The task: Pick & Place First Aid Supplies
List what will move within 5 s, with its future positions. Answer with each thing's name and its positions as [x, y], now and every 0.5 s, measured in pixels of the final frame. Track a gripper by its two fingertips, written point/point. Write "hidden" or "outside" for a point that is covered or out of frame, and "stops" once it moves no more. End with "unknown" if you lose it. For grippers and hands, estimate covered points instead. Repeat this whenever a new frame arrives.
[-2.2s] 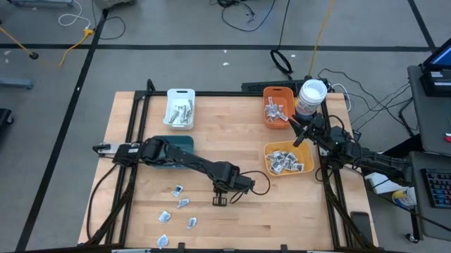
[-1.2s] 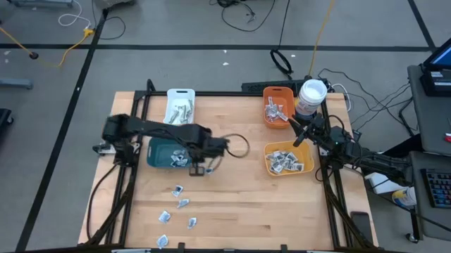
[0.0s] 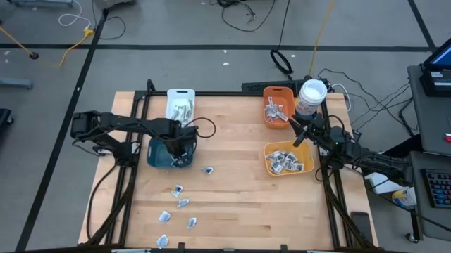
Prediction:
robot's left gripper: [180, 155]/[180, 155] [175, 152]/[180, 157] [174, 149]/[176, 160] [198, 153]/[197, 164] [204, 162]/[203, 173] [208, 163]/[206, 174] [206, 169]/[205, 174] [207, 169]/[206, 169] [199, 160]/[199, 160] [175, 150]/[175, 150] [168, 154]/[168, 154]

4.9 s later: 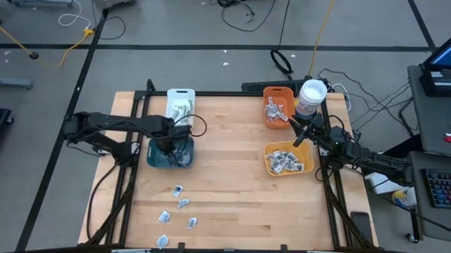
robot's left gripper: [167, 151]/[167, 151] [167, 156]/[168, 156] [163, 155]/[174, 160] [166, 181]/[181, 184] [176, 211]/[191, 213] [185, 223]/[198, 225] [188, 222]/[199, 225] [192, 223]/[193, 223] [186, 209]/[186, 209] [169, 179]/[169, 179] [156, 156]/[156, 156]

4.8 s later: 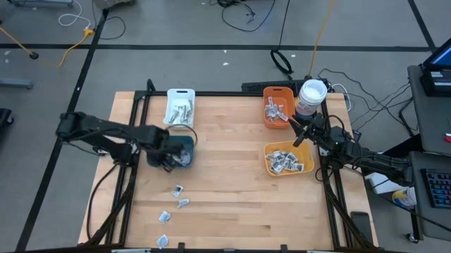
robot's left gripper: [158, 161]/[158, 161] [157, 158]/[157, 158] [157, 156]/[162, 161] [161, 155]/[171, 164] [165, 176]/[177, 186] [180, 197]/[192, 207] [180, 197]/[191, 207] [178, 200]/[185, 209] [184, 205]/[185, 205] [183, 206]/[183, 206] [178, 190]/[178, 190]

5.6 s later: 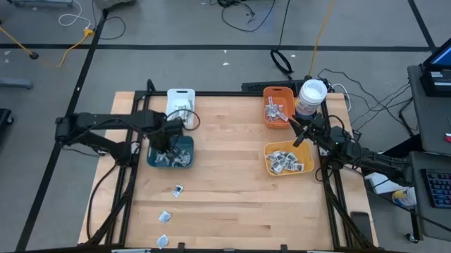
robot's left gripper: [164, 152]/[164, 152] [161, 150]/[161, 150] [161, 148]/[167, 152] [165, 151]/[175, 156] [164, 176]/[174, 181] [168, 184]/[178, 190] [173, 187]/[183, 193] [179, 189]/[184, 193] [181, 193]/[181, 194] [178, 192]/[178, 192] [176, 161]/[176, 161]

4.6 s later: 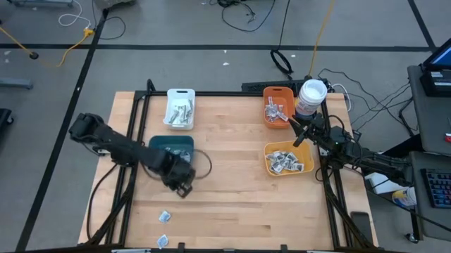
robot's left gripper: [177, 187]/[177, 187] [176, 156]/[177, 156] [172, 148]/[172, 148] [172, 150]/[173, 151] [166, 152]/[175, 159] [165, 166]/[177, 173] [167, 172]/[180, 178] [158, 199]/[172, 205] [155, 210]/[169, 215] stops

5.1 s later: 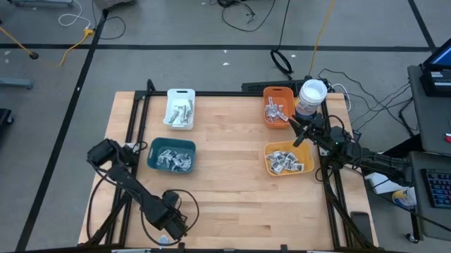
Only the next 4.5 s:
robot's left gripper: [158, 210]/[171, 217] [159, 212]/[168, 217] [170, 217]/[170, 218] [175, 207]/[175, 207] [170, 181]/[170, 181] [174, 154]/[174, 154] [171, 156]/[171, 156] [173, 154]/[174, 158] [164, 154]/[172, 164] [154, 182]/[165, 187]

